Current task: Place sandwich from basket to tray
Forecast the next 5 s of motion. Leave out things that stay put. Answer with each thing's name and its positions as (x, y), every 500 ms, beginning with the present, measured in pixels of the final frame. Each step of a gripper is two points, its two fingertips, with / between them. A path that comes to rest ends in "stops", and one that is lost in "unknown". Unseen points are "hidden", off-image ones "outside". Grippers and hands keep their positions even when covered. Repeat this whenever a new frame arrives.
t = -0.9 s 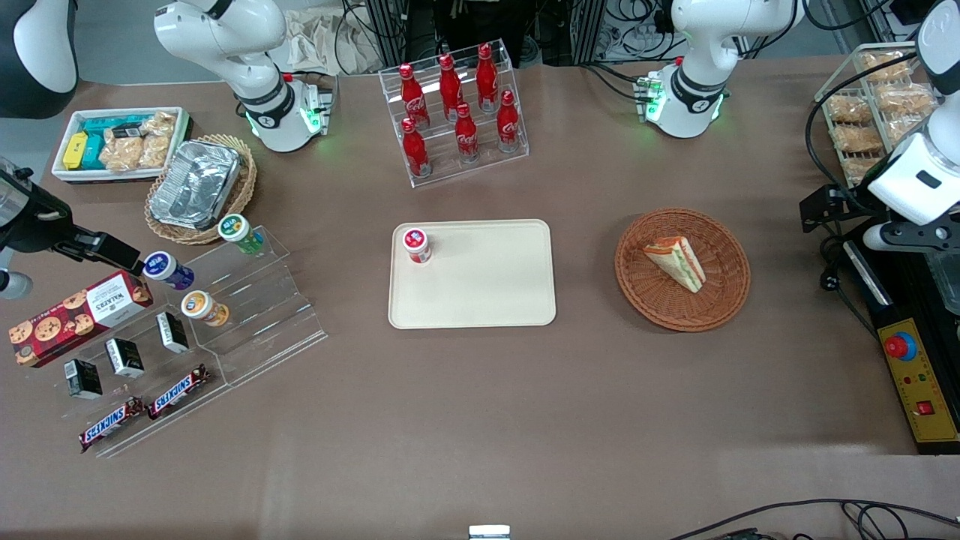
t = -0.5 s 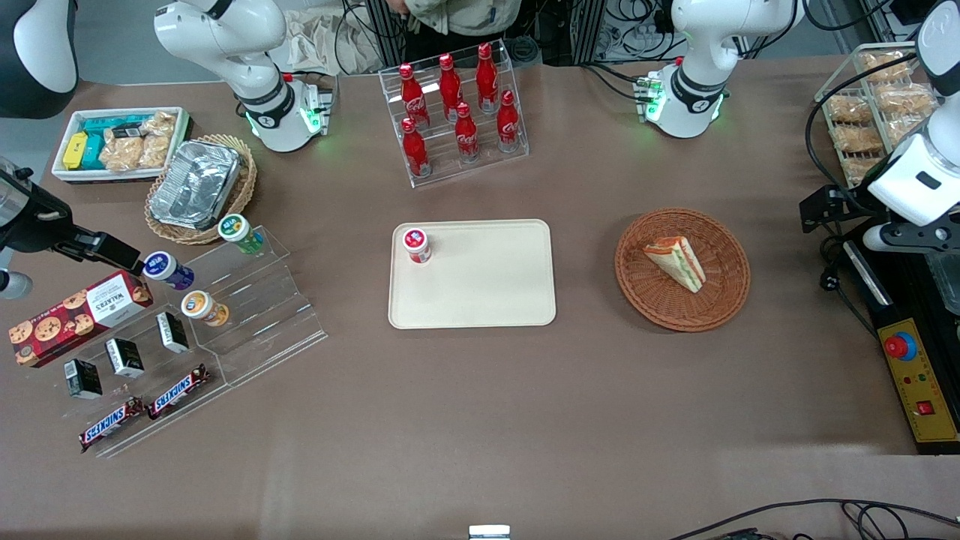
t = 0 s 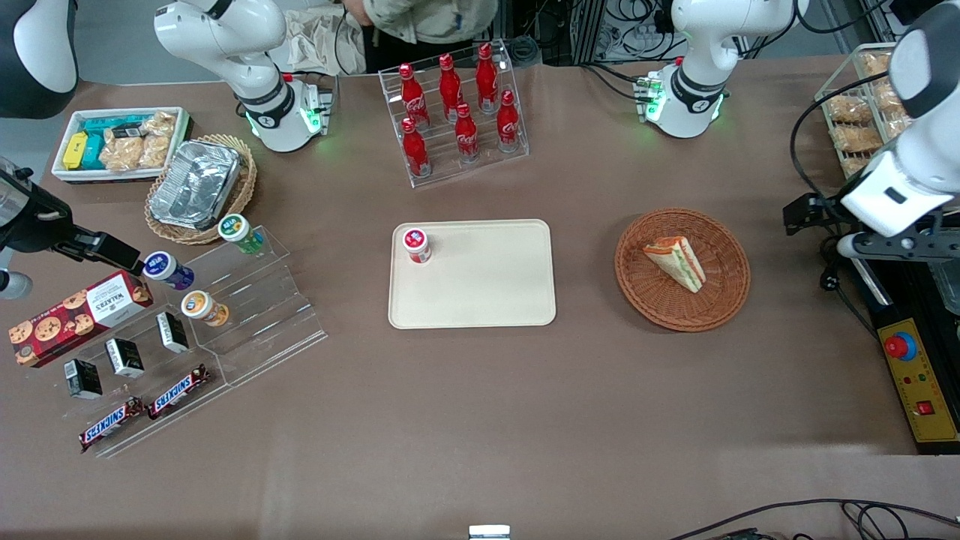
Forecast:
wrapped triangular sandwich: (678, 262) (678, 262) (678, 262) (678, 262) (678, 262) (678, 262) (678, 262) (680, 262) (699, 253) (719, 244) (713, 242)
gripper: (789, 230)/(847, 232) (745, 223)/(794, 224) (718, 232)/(759, 224) (696, 247)/(729, 228) (678, 259)/(704, 234) (670, 257)/(695, 233) (666, 263)/(685, 242) (667, 262)/(678, 250) (684, 256)/(689, 250) (711, 240)/(719, 234) (737, 222)/(745, 217)

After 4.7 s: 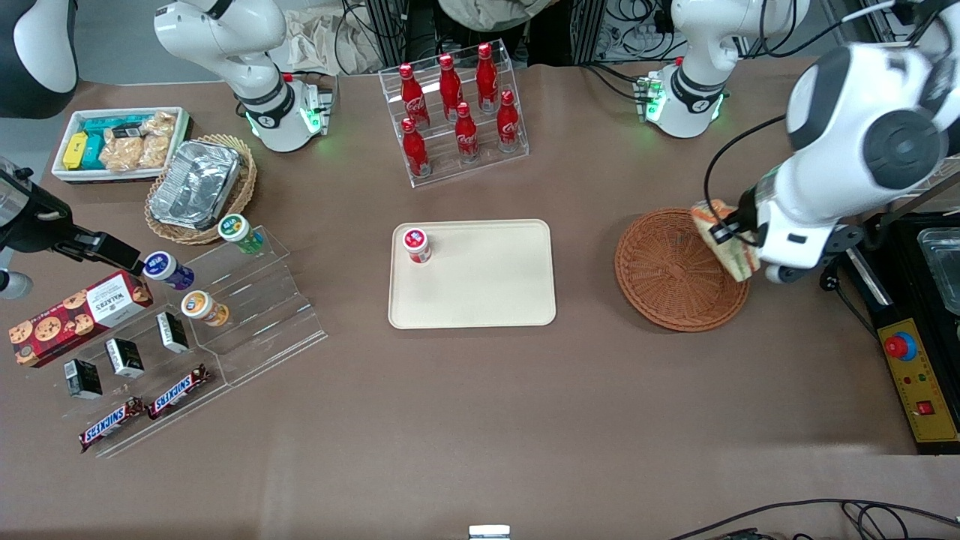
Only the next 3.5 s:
wrapped triangular sandwich: (727, 240) (701, 243) (674, 246) (628, 256) (559, 273) (532, 279) stops
gripper: (723, 229)/(731, 225) (736, 222)/(744, 218) (695, 214)/(703, 211) (609, 229)/(617, 228) (543, 252)/(550, 252) (520, 262)/(527, 261) (519, 264)/(532, 262) (524, 277)/(564, 272)

